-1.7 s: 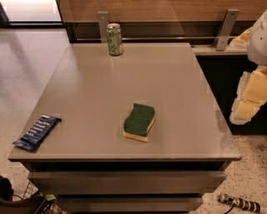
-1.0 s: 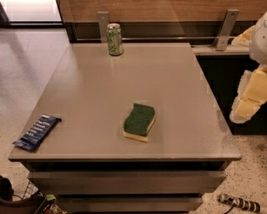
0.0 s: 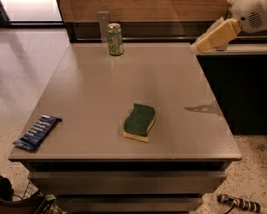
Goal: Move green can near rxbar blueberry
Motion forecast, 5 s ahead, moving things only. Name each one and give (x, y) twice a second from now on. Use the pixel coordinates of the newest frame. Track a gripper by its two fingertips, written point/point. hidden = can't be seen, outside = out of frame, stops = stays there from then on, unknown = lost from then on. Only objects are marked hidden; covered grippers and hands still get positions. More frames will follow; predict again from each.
robot gripper with yellow fingers: (194, 49)/(226, 0) (173, 41)/(210, 1) (163, 38)/(201, 2) (159, 38)/(196, 4) (155, 39)/(191, 7) (135, 32)/(172, 12) (129, 28)/(164, 13) (123, 28)/(157, 15) (116, 32)/(149, 19) (110, 36)/(141, 23) (106, 38)/(126, 28)

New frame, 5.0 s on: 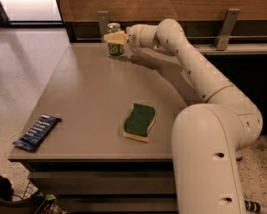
green soda can: (115, 40) (115, 39) (115, 38) (116, 36) (121, 28) (126, 25) (123, 27) (115, 34) (98, 43) (88, 49) (85, 58)
robot gripper with yellow fingers: (106, 38)/(126, 28) (108, 37)/(119, 31) (109, 36)/(116, 32) (110, 34)/(117, 29) (116, 27)/(123, 21) (120, 23)/(127, 16) (117, 26)/(124, 18) (108, 33)/(115, 24) (91, 45)/(97, 33) (80, 52)/(86, 38) (77, 61)/(83, 46)

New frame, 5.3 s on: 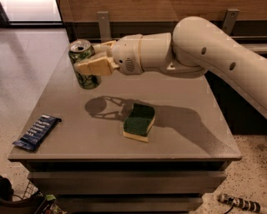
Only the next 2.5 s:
green soda can: (85, 64) (83, 80) (79, 95) (70, 103) (66, 106) (65, 105)
robot gripper with yellow fingers: (76, 67)/(83, 53) (74, 82)/(81, 68) (71, 97)/(77, 83) (62, 106)/(67, 91) (58, 109)/(63, 93) (57, 109)/(63, 93)

